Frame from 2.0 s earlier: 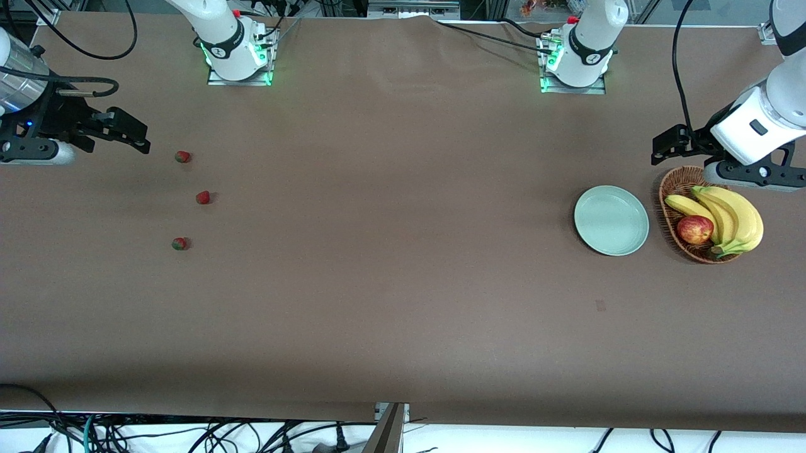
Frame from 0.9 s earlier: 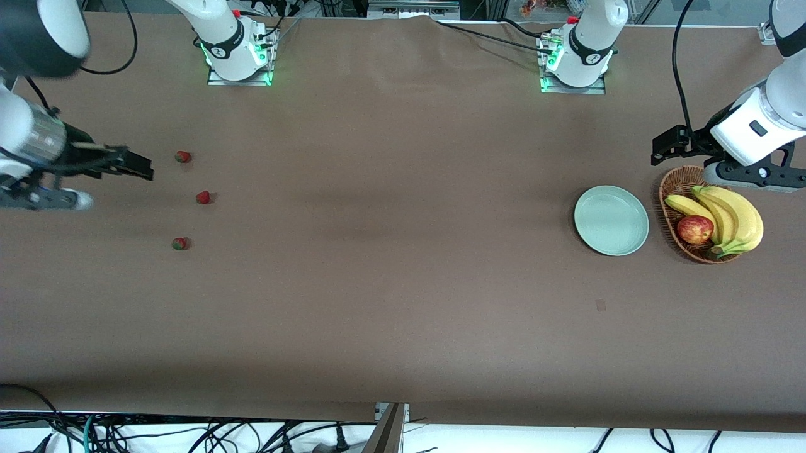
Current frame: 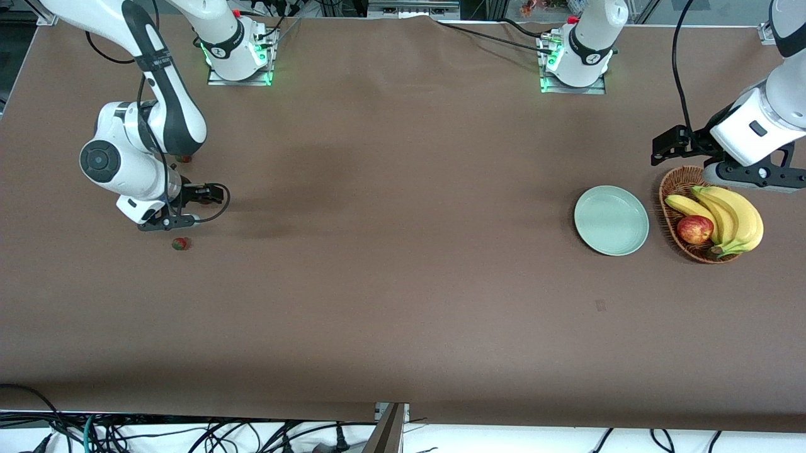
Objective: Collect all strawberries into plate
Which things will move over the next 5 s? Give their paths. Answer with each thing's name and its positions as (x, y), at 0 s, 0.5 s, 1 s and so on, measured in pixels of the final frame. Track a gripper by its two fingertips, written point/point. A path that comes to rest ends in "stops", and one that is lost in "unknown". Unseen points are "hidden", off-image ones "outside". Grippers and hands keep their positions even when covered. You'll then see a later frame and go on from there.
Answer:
red strawberry: hidden (203, 198) (203, 198) (202, 196) (210, 198) (313, 225) (376, 220) (437, 213) (477, 209) stops
robot's left gripper: (654, 161)/(702, 166) (654, 161)/(702, 166) (654, 161)/(702, 166) (653, 161)/(702, 167) (653, 162)/(701, 168) (653, 162)/(701, 168) (655, 165)/(703, 169) (650, 172)/(697, 176) (628, 185)/(672, 189) (525, 197)/(563, 196) (476, 212)/(509, 208)
robot's right gripper: (184, 204)/(217, 201) (174, 205)/(206, 201) (181, 202)/(209, 199) (189, 199)/(206, 198) (202, 203)/(213, 202) (301, 230)/(313, 231) (435, 220)/(446, 223) (464, 210)/(488, 217) (386, 235)/(419, 243) (226, 253)/(262, 249) (160, 244)/(193, 234)

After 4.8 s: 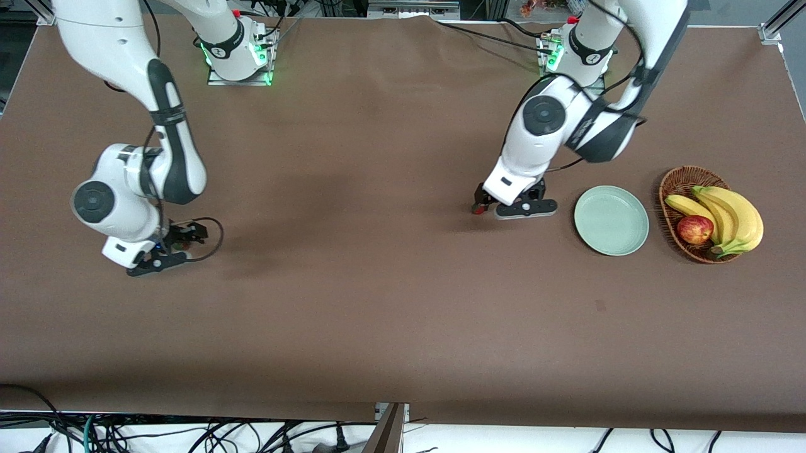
red strawberry: (477, 209) hidden hidden hidden hidden hidden hidden hidden hidden (625, 233) (625, 240)
red strawberry: (180, 243) (180, 243) (180, 243) (180, 243) (189, 243) (209, 242) (245, 241) (276, 236) (287, 235) (293, 233) (298, 232)
robot's left gripper: (485, 207)/(521, 204) (468, 215)/(500, 210) (463, 210)/(493, 205) (471, 210)/(483, 208) (479, 219)/(492, 216) (548, 223)/(562, 222) (622, 218)/(635, 218) (623, 218)/(636, 219) (622, 220)/(648, 222) (636, 225)/(673, 227) (631, 225)/(668, 228)
robot's right gripper: (165, 250)/(200, 241) (168, 241)/(198, 231) (168, 244)/(193, 235) (177, 242)/(187, 238) (183, 248)/(193, 244) (209, 246)/(219, 242) (239, 241)/(250, 239) (273, 234)/(284, 234) (282, 232)/(293, 233) (288, 230)/(300, 230) (293, 228)/(304, 229)

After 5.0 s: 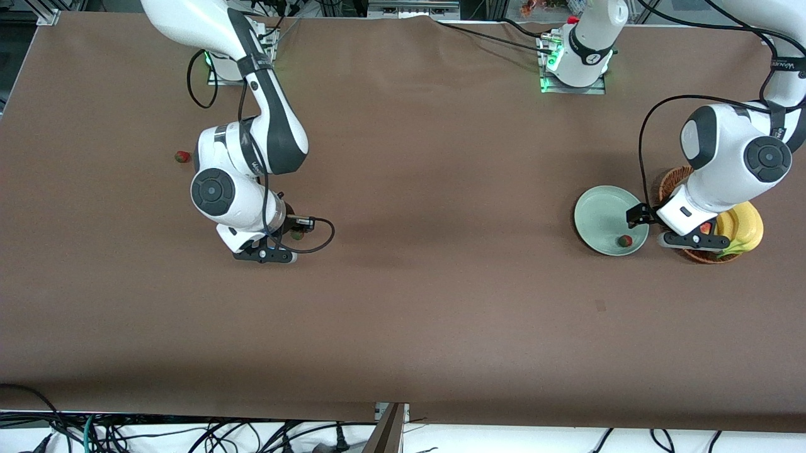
red strawberry: (298, 232) (300, 232) (357, 224) (448, 215) (493, 207) (499, 196) stops
robot's left gripper: (631, 225)/(668, 228) (631, 225)/(668, 228) (633, 227)/(671, 230) (633, 227)/(671, 230) (632, 228)/(670, 230) (632, 228)/(670, 230) (603, 229)/(639, 230) (529, 213)/(564, 210) (497, 192)/(529, 188) (488, 192)/(517, 187) (486, 197)/(515, 192)
robot's right gripper: (293, 228)/(304, 229) (295, 227)/(306, 228) (352, 219)/(364, 222) (451, 212)/(462, 217) (481, 198)/(495, 204) (440, 217)/(463, 227) (342, 221)/(373, 228) (210, 196)/(243, 197) (155, 166)/(184, 167) (161, 148)/(187, 151) (160, 152)/(183, 155)

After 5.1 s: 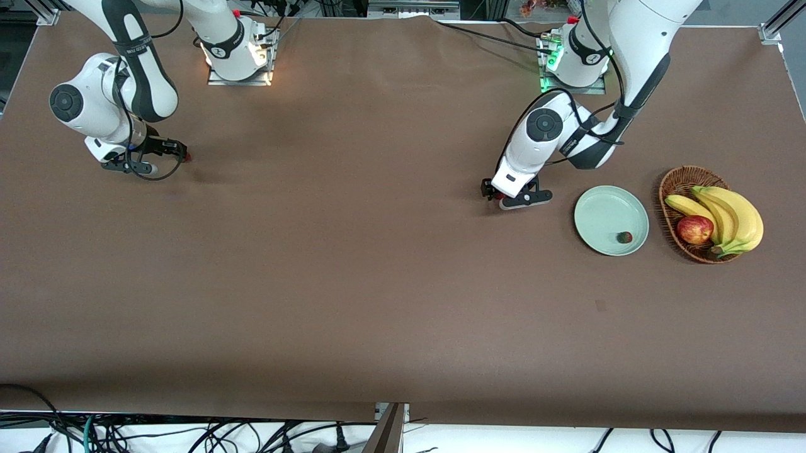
red strawberry: (499, 194) hidden hidden hidden hidden hidden (612, 231) (609, 232) (609, 232) (609, 232) hidden
red strawberry: (183, 156) (185, 156) (200, 166) (228, 187) (257, 208) (339, 229) (405, 235) (429, 233) (430, 238) stops
robot's left gripper: (489, 197)/(512, 193) (496, 197)/(508, 195) (518, 214)/(530, 211) (592, 226)/(606, 224) (619, 226)/(632, 226) (610, 226)/(628, 226) (619, 230)/(654, 231) (608, 229)/(645, 229) (596, 228)/(633, 228) (596, 228)/(633, 228) (566, 228)/(601, 225)
robot's right gripper: (160, 153)/(183, 155) (170, 154)/(191, 156) (175, 154)/(189, 156) (178, 162)/(188, 163) (236, 212)/(248, 212) (335, 232)/(346, 234) (401, 238)/(411, 241) (432, 223)/(442, 226) (453, 212)/(471, 220) (413, 219)/(443, 233) (328, 226)/(364, 238)

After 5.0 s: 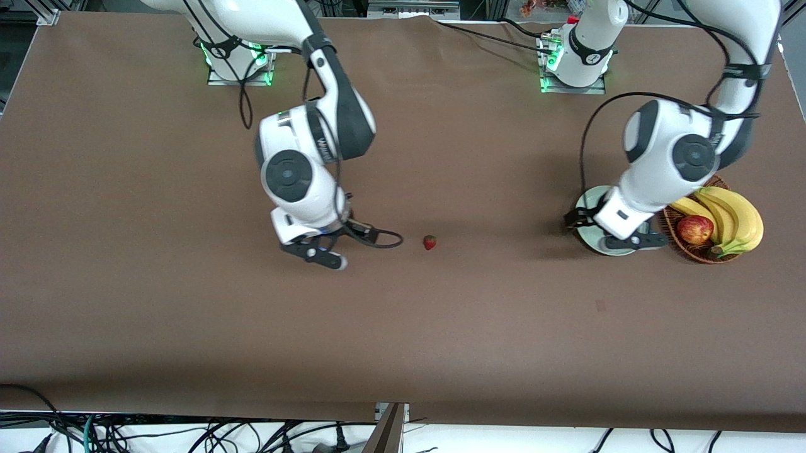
robot's left gripper: (568, 228)/(603, 226) (482, 219)/(517, 214) (431, 220)/(465, 212) (410, 226)/(442, 220) (420, 247)/(452, 240) (418, 244)/(448, 236) (425, 246)/(437, 243) (426, 244)/(437, 241) (486, 255)/(497, 251) (559, 257)/(571, 255) (619, 254)/(631, 254)
robot's right gripper: (330, 226)/(366, 238) (264, 218)/(301, 229) (233, 201)/(274, 209) (217, 206)/(259, 212) (175, 182)/(219, 184) (160, 175)/(206, 176) (145, 180)/(193, 181) (134, 177)/(184, 180) (127, 179)/(177, 182) stops

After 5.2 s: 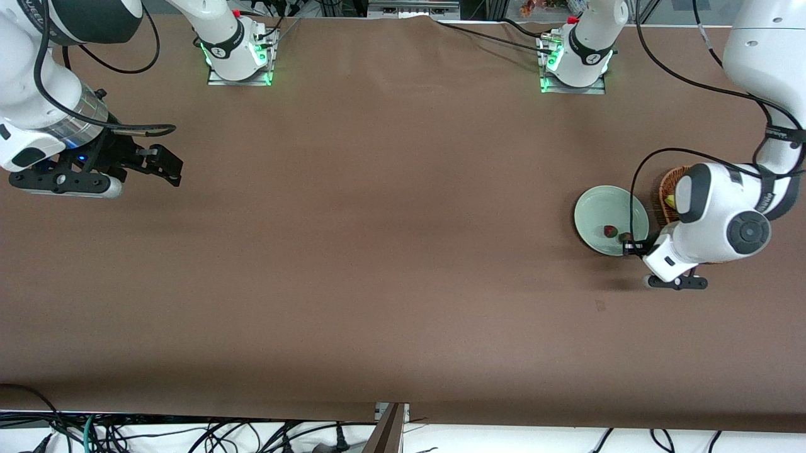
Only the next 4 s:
robot's left gripper: (625, 251)/(637, 251) (608, 238)/(622, 239) (615, 238)/(651, 240) (625, 214)/(666, 217) (643, 175)/(689, 179) (658, 158)/(707, 161) (664, 147)/(713, 150) (656, 147)/(703, 151) unknown

